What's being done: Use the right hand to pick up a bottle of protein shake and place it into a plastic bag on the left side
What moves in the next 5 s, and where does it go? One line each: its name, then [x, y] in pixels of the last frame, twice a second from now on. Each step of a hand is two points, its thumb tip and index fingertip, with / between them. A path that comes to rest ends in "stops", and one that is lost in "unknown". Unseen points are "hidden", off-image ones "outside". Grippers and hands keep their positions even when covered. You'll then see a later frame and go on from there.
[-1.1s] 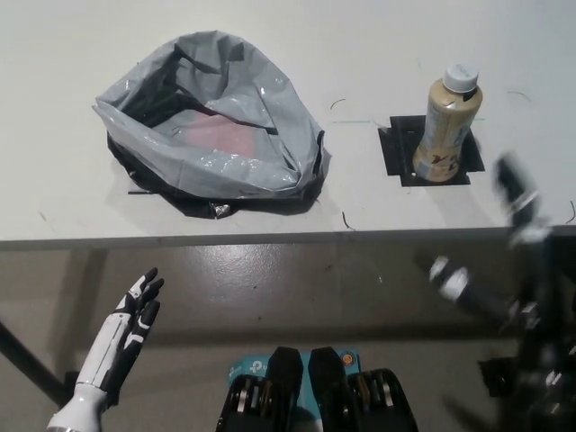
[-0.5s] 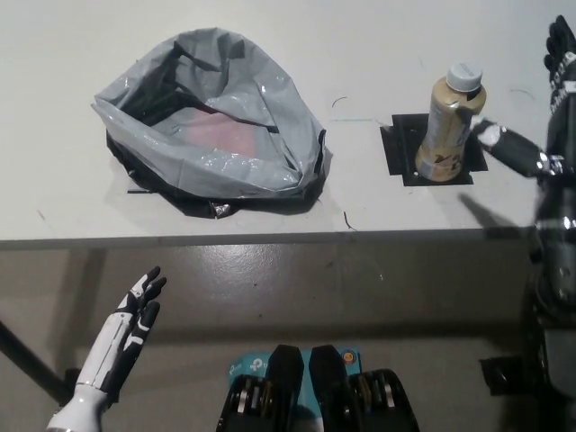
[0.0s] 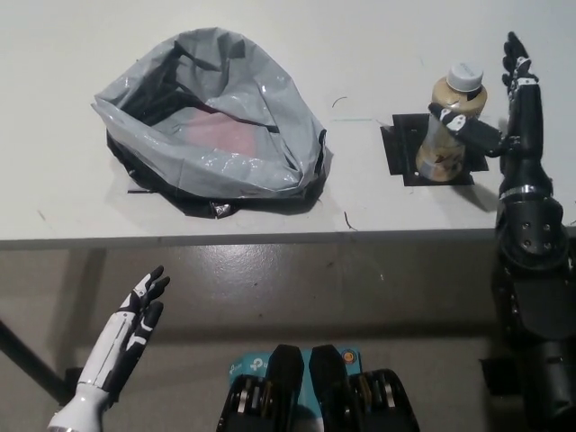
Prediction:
tan protein shake bottle: [450, 125] [448, 124] [415, 110] [412, 89] [359, 66] [236, 82] [250, 138] [261, 141] stops
grey plastic bag: [212, 123] [212, 123] [212, 123] [212, 123] [212, 123] [212, 124] [211, 130] [211, 136] stops
left robot hand: [159, 303]/[161, 266] [159, 299]/[162, 262] [161, 293]/[165, 257] [172, 293]/[167, 253] [173, 295]/[168, 254] [177, 297]/[173, 256] [190, 295]/[187, 251] [205, 298]/[199, 250] [209, 300]/[202, 253] [205, 298]/[201, 255] [203, 289]/[203, 252]
right robot hand: [431, 107]/[511, 33] [418, 137]/[479, 67] [405, 61]/[461, 53] [395, 33]/[452, 26] [326, 17]/[382, 0] [178, 60]/[213, 17] [207, 153]/[200, 86] [207, 136]/[190, 42] [227, 89]/[249, 8] [272, 45]/[356, 0] [447, 187]/[536, 68]

